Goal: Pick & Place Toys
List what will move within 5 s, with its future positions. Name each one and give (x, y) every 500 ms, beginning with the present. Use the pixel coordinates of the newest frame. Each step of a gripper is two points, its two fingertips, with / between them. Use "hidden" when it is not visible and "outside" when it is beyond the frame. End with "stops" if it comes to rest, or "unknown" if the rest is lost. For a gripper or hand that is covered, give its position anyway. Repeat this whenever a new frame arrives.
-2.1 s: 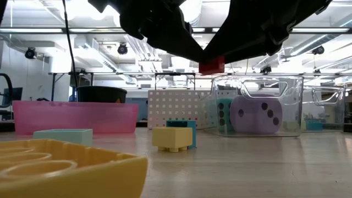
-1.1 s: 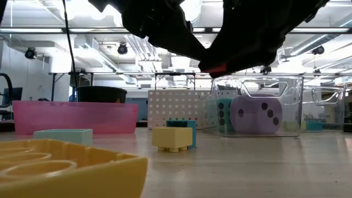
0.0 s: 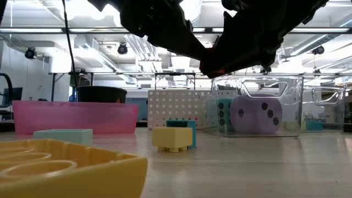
red toy block: (213, 61) (213, 61) (213, 61) (244, 34) (277, 50) (294, 94) (304, 120) stops
robot's left gripper: (210, 60)/(209, 58) (211, 60)/(209, 58) (209, 60)/(205, 57) (179, 70)/(169, 68) (173, 75)/(163, 74) (174, 75)/(163, 74) (175, 74)/(163, 74) (155, 95)/(139, 96) (139, 108)/(116, 105) (117, 104)/(83, 94) (110, 111)/(76, 104)
robot's right gripper: (203, 72)/(207, 75) (202, 72)/(207, 75) (203, 73)/(207, 76) (227, 39)/(230, 40) (275, 58)/(280, 56) (288, 84)/(298, 82) (274, 81)/(285, 80) (242, 42)/(249, 50) (228, 41)/(231, 52) (175, 46)/(184, 56) (164, 98)/(177, 99)

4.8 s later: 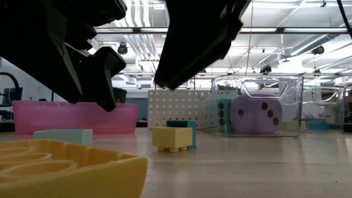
robot's left gripper: (113, 109)/(79, 100) (106, 115)/(71, 110) stops
robot's right gripper: (158, 82)/(169, 86) (175, 119)/(190, 116) (178, 128)/(193, 124) (184, 135)/(193, 132) (183, 135)/(191, 132) (182, 134)/(189, 132) (182, 133)/(188, 131) (181, 133)/(188, 131) (177, 134)/(189, 130) (176, 136)/(188, 132) (176, 134)/(182, 133)

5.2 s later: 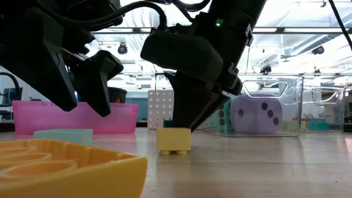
teal toy block: (177, 134) (176, 134) (187, 89) (229, 86) (271, 82) (300, 87) (309, 103) (319, 119) (322, 126) stops
robot's left gripper: (107, 115)/(72, 109) (107, 115)/(71, 109) (106, 115)/(71, 109) (106, 115)/(71, 110) (106, 115)/(70, 110) (108, 114)/(73, 109) (108, 114)/(73, 109) (108, 114)/(73, 109) (108, 114)/(73, 109) (109, 112)/(76, 103) (110, 111)/(75, 104)
robot's right gripper: (175, 135)/(184, 133) (176, 136)/(183, 134) (187, 91)/(192, 92) (243, 29)/(246, 31) (281, 54)/(286, 54) (302, 94)/(308, 92) (303, 110)/(311, 107) (287, 101)/(295, 99) (255, 60)/(261, 62) outside/(246, 13) outside/(224, 18)

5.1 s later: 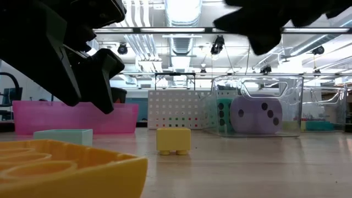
small yellow toy block: (173, 141) (173, 141) (165, 140) (166, 140) (167, 139) (162, 139) (158, 139) (156, 139) (157, 139) (184, 113) (251, 50)
robot's right gripper: (223, 4)/(214, 26) (178, 92)/(179, 94) (144, 134)/(150, 129) (162, 120)/(165, 117) (173, 140)/(176, 135) (163, 147)/(168, 141) (151, 152)/(157, 145) (151, 158)/(157, 152) (149, 157)/(154, 152) (162, 118)/(164, 120) (240, 25)/(238, 35)

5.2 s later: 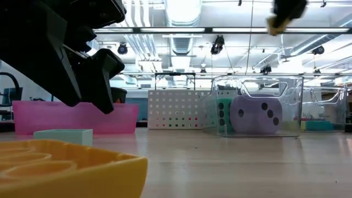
small yellow toy block: (277, 25) (299, 63) (304, 93) hidden hidden hidden hidden hidden hidden hidden hidden
mint green toy block: (63, 141) (63, 141) (63, 141) (63, 141) (63, 141) (63, 141) (63, 141) (68, 141) (82, 138) (98, 133) (105, 135)
robot's left gripper: (110, 112)/(76, 104) (111, 111)/(78, 103) (112, 111)/(79, 103) (113, 110)/(78, 105) (119, 106)/(81, 103) (107, 106)/(60, 101) (99, 114)/(55, 107) (94, 141)/(58, 153) (86, 152)/(60, 163) (99, 140)/(79, 146) (135, 123)/(127, 127)
robot's right gripper: (275, 28)/(273, 36) (296, 68)/(301, 68) (298, 102)/(306, 99) (297, 115)/(307, 111) (285, 106)/(294, 104) (243, 49)/(250, 54) outside/(233, 12) outside/(207, 12) (169, 10)/(175, 21) (147, 72)/(153, 68) (153, 101)/(159, 95)

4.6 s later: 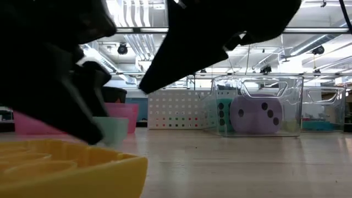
mint green toy block: (102, 132) (106, 135) (110, 138) (115, 139) (123, 133) (131, 128) (132, 128) (133, 129) (132, 129) (134, 131) (137, 132)
robot's left gripper: (109, 137)/(92, 143) (133, 126)/(123, 130) (126, 135)/(115, 140) (125, 143)/(116, 149) (132, 138)/(124, 143) (143, 130)/(137, 134) (147, 127)/(141, 130) (150, 126)/(145, 128) (150, 127)/(145, 129) (148, 128)/(142, 131) (148, 130)/(137, 134)
robot's right gripper: (145, 87)/(152, 82) (170, 91)/(173, 86) (230, 25)/(225, 36) (209, 75)/(209, 85) (157, 112)/(165, 112) (140, 127)/(154, 124) (138, 129)/(151, 126) (141, 131)/(150, 128) (137, 129)/(147, 126) (137, 129)/(145, 125) (141, 131)/(149, 127)

